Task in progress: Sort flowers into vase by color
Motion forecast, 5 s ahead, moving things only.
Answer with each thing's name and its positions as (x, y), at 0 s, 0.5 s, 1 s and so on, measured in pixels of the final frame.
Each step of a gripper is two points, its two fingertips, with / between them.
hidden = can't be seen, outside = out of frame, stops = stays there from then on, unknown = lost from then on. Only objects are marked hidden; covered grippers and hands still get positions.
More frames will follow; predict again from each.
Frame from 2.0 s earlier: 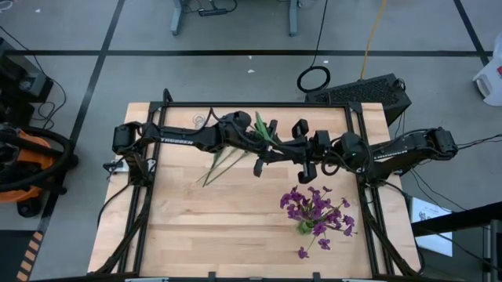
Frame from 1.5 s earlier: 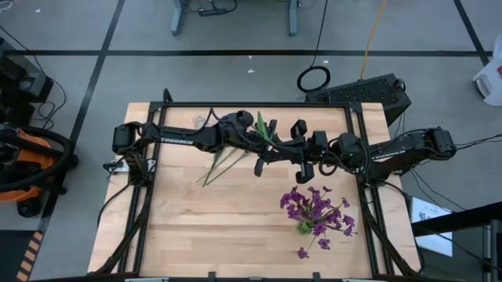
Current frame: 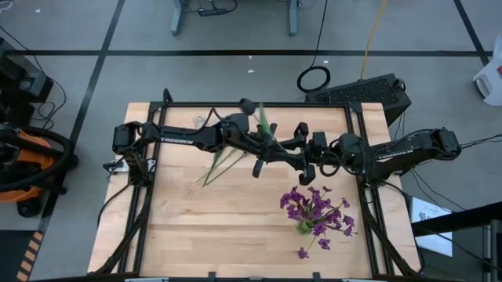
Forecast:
black tulip: (264, 127) (260, 128) (248, 125) (249, 132) (250, 138) (250, 142) (250, 142) (250, 142) (265, 148) (288, 160) (295, 162)
robot's left gripper: (291, 158)/(291, 158) (277, 157)/(277, 157) (253, 154)/(253, 154) (246, 166)/(246, 166) (245, 166)/(245, 166) (245, 166)/(245, 166) (245, 166)/(245, 166) (245, 166)/(245, 166) (252, 163)/(252, 173) (268, 167)/(267, 181) (275, 163)/(277, 176)
robot's right gripper: (277, 153)/(276, 145) (292, 156)/(292, 144) (276, 151)/(277, 139) (248, 156)/(248, 142) (247, 154)/(247, 146) (247, 155)/(247, 150) (246, 155)/(245, 151) (244, 155)/(244, 154) (255, 158)/(255, 158) (279, 171)/(279, 171) (274, 174)/(274, 173)

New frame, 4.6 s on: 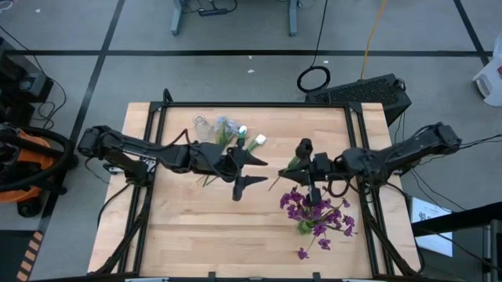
black tulip: (293, 163) (296, 162) (298, 161) (305, 159) (330, 154) (346, 149) (344, 148) (342, 145) (338, 146) (336, 150) (333, 154)
robot's left gripper: (268, 164)/(268, 178) (277, 164)/(278, 177) (270, 165)/(272, 179) (265, 172)/(267, 185) (262, 189)/(264, 203) (277, 212)/(278, 225) (281, 226)/(281, 239) (288, 233)/(288, 246) (293, 228)/(294, 241) (294, 224)/(296, 237) (294, 222)/(296, 235)
robot's right gripper: (279, 172)/(279, 172) (273, 174)/(273, 174) (277, 172)/(277, 172) (289, 168)/(289, 168) (315, 163)/(315, 163) (332, 162)/(332, 162) (330, 163)/(329, 162) (329, 160)/(329, 160) (325, 160)/(325, 160) (324, 170)/(324, 170) (322, 175)/(322, 175)

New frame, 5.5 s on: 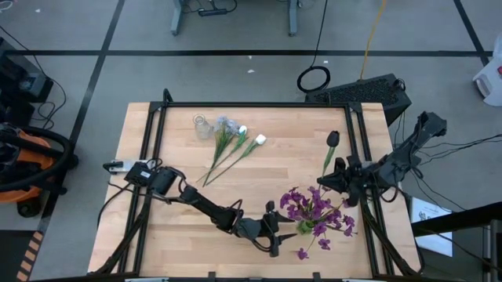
black tulip: (328, 161) (326, 166) (328, 173) (329, 171) (333, 172) (335, 174) (335, 179) (333, 184) (332, 187) (332, 188) (330, 191)
robot's left gripper: (295, 222)/(296, 235) (296, 218)/(298, 231) (296, 217)/(298, 230) (296, 217)/(298, 229) (296, 217)/(298, 229) (296, 217)/(298, 229) (296, 214)/(298, 227) (297, 212)/(299, 224) (296, 218)/(298, 231) (301, 226)/(303, 239) (305, 219)/(308, 232)
robot's right gripper: (318, 181)/(318, 181) (316, 186)/(316, 186) (319, 192)/(319, 192) (320, 194)/(318, 189) (324, 193)/(321, 186) (324, 191)/(322, 186) (323, 191)/(323, 190) (321, 198)/(321, 198) (322, 199)/(322, 198) (320, 200)/(320, 200) (319, 202)/(319, 202)

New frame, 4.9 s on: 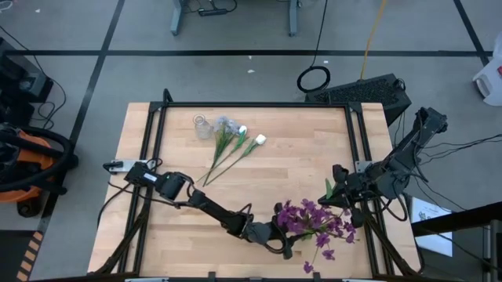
black tulip: (330, 190) (330, 191) (330, 204) (330, 205) (330, 206) (330, 205) (331, 204) (331, 201) stops
purple flower bunch: (317, 224) (316, 219) (317, 216) (317, 215) (318, 215) (318, 215) (318, 213) (320, 210) stops
small glass vase: (307, 230) (308, 226) (308, 225) (308, 224) (308, 224) (308, 224) (308, 223) stops
robot's left gripper: (305, 221)/(308, 234) (305, 216)/(308, 228) (305, 214)/(309, 226) (305, 214)/(309, 226) (305, 214)/(309, 226) (306, 216)/(309, 229) (307, 211)/(310, 223) (297, 217)/(299, 230) (268, 211)/(271, 223) (257, 190)/(260, 200) (244, 166)/(247, 176)
robot's right gripper: (319, 202)/(319, 202) (319, 202)/(319, 202) (321, 206)/(319, 201) (330, 207)/(324, 193) (338, 207)/(330, 191) (337, 192)/(332, 176) (334, 180)/(334, 165) (328, 175)/(330, 162) (323, 165)/(324, 164) (318, 172)/(318, 172) (315, 166)/(315, 166)

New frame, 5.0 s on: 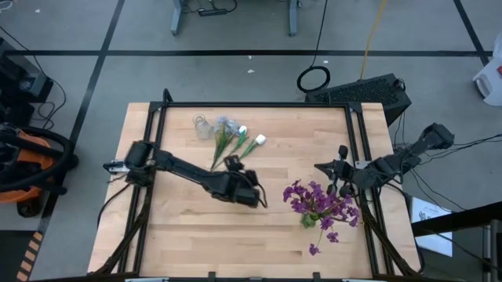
white tulip: (231, 150) (231, 150) (231, 150) (231, 150) (231, 150) (231, 150) (231, 150) (232, 151) (233, 150) (236, 146) (241, 135)
robot's left gripper: (244, 166)/(247, 176) (221, 165)/(227, 174) (225, 158)/(231, 167) (232, 152)/(236, 161) (232, 149)/(235, 155) (232, 149)/(235, 154) (231, 149)/(234, 155) (232, 151)/(235, 156) (234, 152)/(235, 152) (237, 149)/(237, 149) (243, 141)/(244, 141)

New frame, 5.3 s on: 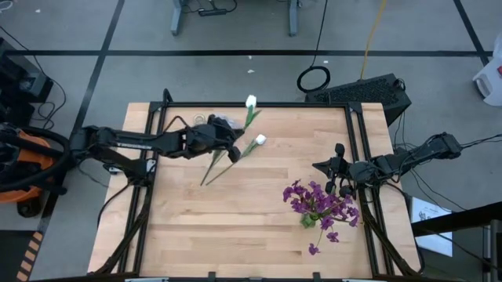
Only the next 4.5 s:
white tulip: (244, 127) (234, 107) (219, 85) (204, 77) (190, 75) (183, 77) (187, 77) (194, 79) (200, 83) (208, 96)
robot's left gripper: (244, 131)/(244, 132) (237, 112)/(237, 112) (225, 95)/(225, 96) (211, 80)/(212, 80) (197, 80)/(198, 80) (190, 83)/(190, 83) (192, 81)/(193, 81) (199, 84)/(200, 84) (205, 90)/(205, 90) (209, 97)/(212, 99)

